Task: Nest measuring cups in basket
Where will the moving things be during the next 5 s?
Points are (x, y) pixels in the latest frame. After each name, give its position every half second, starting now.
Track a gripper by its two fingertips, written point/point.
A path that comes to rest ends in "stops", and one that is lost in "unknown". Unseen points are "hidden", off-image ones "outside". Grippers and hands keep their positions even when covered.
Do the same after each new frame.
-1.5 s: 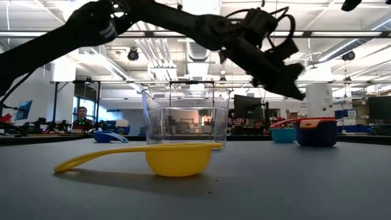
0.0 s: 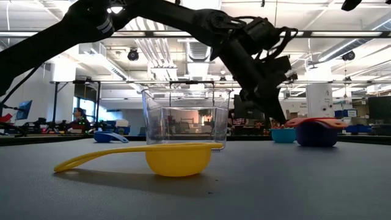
robot's left gripper: (282, 121)/(282, 121) (301, 116)/(301, 116) (299, 117)/(299, 117) (298, 114)/(298, 114) (297, 118)/(297, 118) (296, 120)/(296, 120) (298, 120)/(298, 120) (304, 117)/(304, 117) (295, 122)/(295, 122) (317, 123)/(317, 123) (321, 127)/(321, 127)
robot's right gripper: outside outside (303, 12)/(303, 12) (345, 74)/(345, 74) (356, 107)/(356, 108) (352, 125)/(352, 125) (350, 130)/(350, 130) (341, 126)/(341, 126) (344, 127)/(344, 127) (344, 127)/(344, 127) (347, 130)/(348, 130)

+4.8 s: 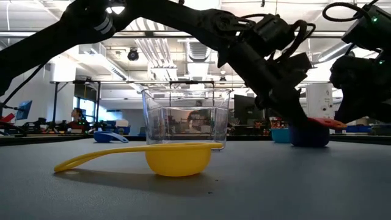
orange measuring cup: (313, 128) (313, 128) (312, 128) (310, 130) (310, 129) (308, 129) (304, 129) stops
navy measuring cup: (309, 134) (309, 134) (309, 134) (308, 134) (309, 134) (307, 134) (301, 134) stops
robot's left gripper: (310, 128)/(310, 128) (331, 120)/(331, 120) (326, 124)/(326, 124) (327, 124)/(327, 124) (305, 122)/(305, 122) (309, 129)/(309, 129) (306, 127)/(306, 127) (300, 66)/(300, 66) (265, 39)/(265, 39) outside outside
robot's right gripper: (347, 129)/(347, 130) (347, 132)/(347, 132) (343, 130)/(343, 131) (340, 128)/(340, 128) (342, 130)/(342, 130) (332, 126)/(332, 126) (346, 121)/(346, 121) (327, 94)/(327, 94) (314, 82)/(314, 82) (303, 61)/(303, 61) (288, 54)/(288, 54)

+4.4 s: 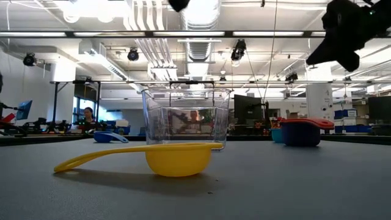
teal measuring cup: (287, 135) (287, 135) (287, 135) (287, 135) (287, 135) (287, 135) (287, 135) (287, 135) (287, 135) (291, 132) (286, 109)
robot's right gripper: (306, 66)/(306, 66) (291, 54)/(291, 54) (281, 67)/(281, 67) (285, 94)/(285, 94) (290, 110)/(290, 110) (296, 118)/(290, 117) (296, 127)/(291, 125) (294, 129)/(289, 127) (293, 130)/(292, 129) (293, 124)/(293, 124) (284, 100)/(284, 100)

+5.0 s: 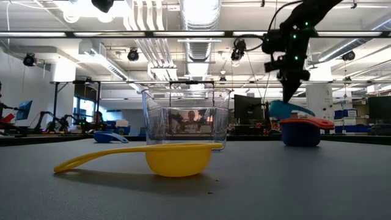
teal measuring cup: (286, 109) (286, 90) (290, 83) (297, 87) (303, 103) (305, 110) (306, 123) (305, 123) stops
robot's right gripper: (284, 100)/(284, 100) (279, 79)/(279, 79) (280, 73)/(280, 73) (290, 81)/(290, 81) (293, 97)/(293, 97) (294, 103)/(294, 103) (283, 94)/(286, 95) (324, 108)/(324, 108) (325, 123)/(325, 123) (315, 117)/(315, 117) (322, 120)/(322, 120)

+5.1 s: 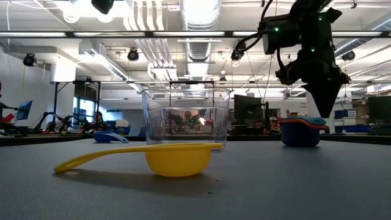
robot's left gripper: outside outside outside (142, 20)/(142, 20) (120, 32)/(120, 32) (82, 33)/(82, 33) outside outside outside outside outside
robot's right gripper: (321, 121)/(321, 121) (320, 111)/(320, 111) (284, 77)/(284, 77) (259, 42)/(259, 42) (268, 20)/(268, 20) (278, 11)/(278, 11) stops

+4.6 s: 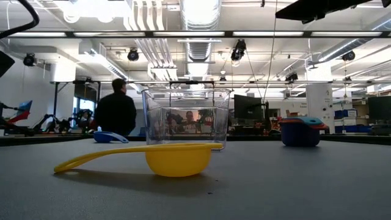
green measuring cup: hidden hidden (170, 9) (209, 13) (245, 25) (262, 50) (274, 65) (281, 78) (287, 90) (289, 99) (292, 108)
robot's left gripper: outside outside outside outside (251, 13)/(251, 13) (268, 33)/(268, 33) (280, 51)/(280, 51) (292, 71)/(293, 71) (295, 77)/(296, 77) (297, 87)/(298, 86) (300, 95)/(301, 94)
robot's right gripper: (278, 9)/(278, 9) (278, 9)/(278, 9) (278, 11)/(278, 11) outside outside outside outside stops

